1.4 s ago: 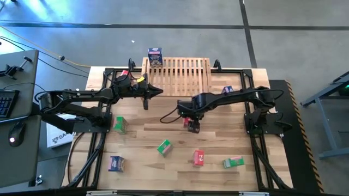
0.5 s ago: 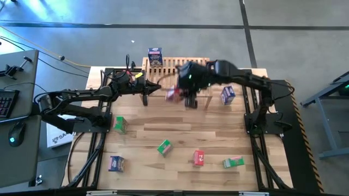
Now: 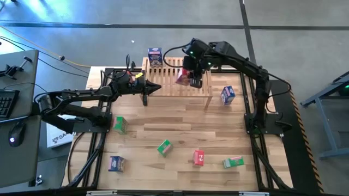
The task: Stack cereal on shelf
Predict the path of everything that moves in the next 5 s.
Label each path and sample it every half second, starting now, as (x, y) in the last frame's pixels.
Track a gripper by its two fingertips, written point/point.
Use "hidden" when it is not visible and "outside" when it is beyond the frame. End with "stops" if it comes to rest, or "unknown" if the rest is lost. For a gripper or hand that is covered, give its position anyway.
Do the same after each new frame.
red cereal box: (183, 77) (183, 77) (182, 76) (182, 76) (182, 76) (182, 76) (178, 71) (177, 66) (177, 65) stops
robot's left gripper: (161, 87)/(161, 87) (161, 87)/(161, 87) (161, 87)/(161, 88) (161, 89)/(161, 89) (162, 92)/(162, 92) (171, 89)/(171, 89) (172, 82)/(172, 82) (170, 79)/(170, 79) (170, 82)/(170, 82) (168, 80)/(168, 80) (168, 80)/(168, 80)
robot's right gripper: (188, 77)/(189, 73) (189, 79)/(189, 74) (184, 74)/(185, 66) (202, 76)/(202, 75) (193, 87)/(193, 87) (184, 81)/(184, 81) (179, 79)/(179, 79) (178, 73)/(178, 73) (181, 74)/(181, 74) (175, 75)/(175, 75) (176, 68)/(176, 68)

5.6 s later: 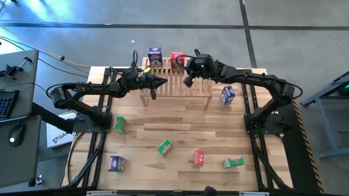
green cereal box: (165, 148) (165, 148) (165, 148) (165, 148) (165, 148) (165, 148) (165, 148) (165, 148) (164, 148) (163, 149) (172, 122)
robot's left gripper: (167, 80)/(167, 80) (168, 77)/(168, 77) (168, 76)/(168, 76) (165, 82)/(165, 82) (164, 90)/(164, 90) (166, 94)/(166, 94) (166, 94)/(166, 94) (166, 94)/(166, 94) (165, 94)/(165, 94) (165, 94)/(165, 94) (164, 89)/(164, 89)
robot's right gripper: (184, 68)/(184, 68) (181, 66)/(181, 66) (183, 63)/(183, 63) (204, 80)/(204, 80) (205, 118)/(205, 118) (187, 142)/(187, 137) (170, 147)/(167, 138) (170, 148)/(166, 138) (168, 149)/(164, 141) (167, 149)/(164, 144) (172, 136)/(169, 129)

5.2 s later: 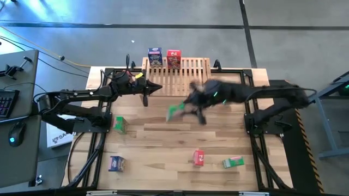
green cereal box: (175, 112) (188, 86) (194, 71) stops
robot's right gripper: (181, 112)/(180, 105) (198, 72)/(199, 67) (197, 71)/(198, 66) (196, 67)/(198, 60) (201, 64)/(204, 55) (199, 80)/(199, 79) (185, 86)/(185, 86) (184, 89)/(184, 89) (189, 82)/(189, 82) stops

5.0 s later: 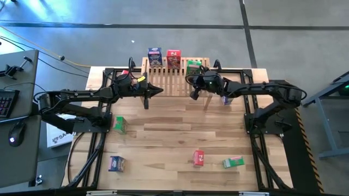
green cereal box: (194, 70) (194, 70) (194, 68) (194, 66) (194, 66) (194, 63) stops
robot's right gripper: (188, 80)/(188, 80) (192, 79)/(192, 79) (194, 76)/(194, 76) (193, 75)/(193, 75) (189, 74)/(189, 74) (191, 70)/(191, 70) stops

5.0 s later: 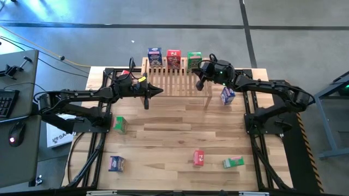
blue cereal box: (228, 95) (228, 95) (228, 95) (228, 95) (228, 95) (228, 95) (228, 95) (228, 95) (229, 91) (230, 85) (214, 76)
robot's right gripper: (192, 70)/(192, 70) (192, 71)/(192, 71) (198, 70)/(198, 70) (190, 68)/(190, 68) (191, 70)/(191, 70) (219, 92)/(224, 87) (228, 93)/(237, 90) (226, 94)/(235, 91) (224, 95)/(231, 93) (227, 90)/(232, 89) (216, 77)/(219, 73)

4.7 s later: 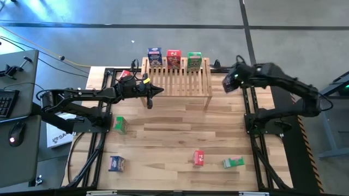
blue cereal box: (231, 82) (203, 80) (184, 86) (180, 87) (179, 87) (178, 87) (169, 81) (158, 72) (156, 69) stops
robot's left gripper: (164, 90)/(164, 90) (164, 90)/(164, 90) (168, 86)/(168, 89) (170, 81)/(170, 92) (174, 80)/(175, 91) (175, 83)/(175, 91) (170, 80)/(170, 85) (154, 69)/(155, 74) (153, 66)/(154, 70) (152, 64)/(154, 71) (149, 60)/(152, 68)
robot's right gripper: (230, 83)/(235, 81) (202, 82)/(204, 77) (185, 86)/(186, 80) (183, 87)/(183, 82) (181, 90)/(181, 84) (180, 91)/(180, 84) (181, 88)/(181, 79) (184, 83)/(185, 73) stops

